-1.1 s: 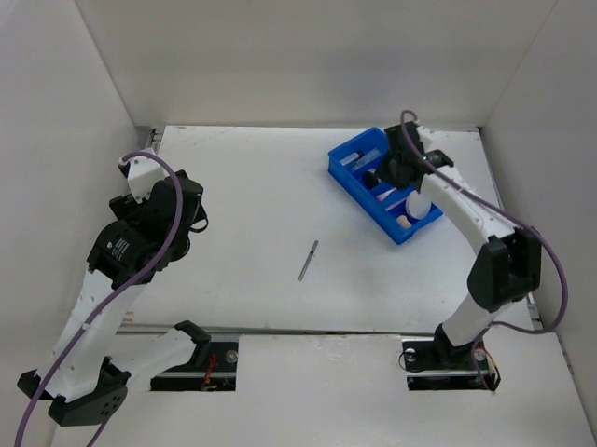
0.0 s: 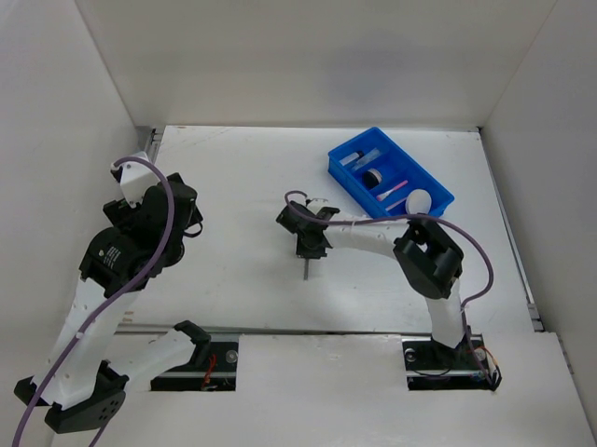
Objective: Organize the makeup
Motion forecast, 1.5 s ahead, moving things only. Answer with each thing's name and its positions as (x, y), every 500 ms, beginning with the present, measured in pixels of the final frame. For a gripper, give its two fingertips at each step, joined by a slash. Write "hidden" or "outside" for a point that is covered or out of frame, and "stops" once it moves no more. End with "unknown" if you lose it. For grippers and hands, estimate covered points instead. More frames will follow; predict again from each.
thin grey makeup pencil: (307, 259) (375, 195) (396, 185) (396, 194)
robot's right gripper: (308, 256)/(309, 256) (393, 172)/(393, 172) (402, 174)/(412, 182) (431, 135)/(456, 157)

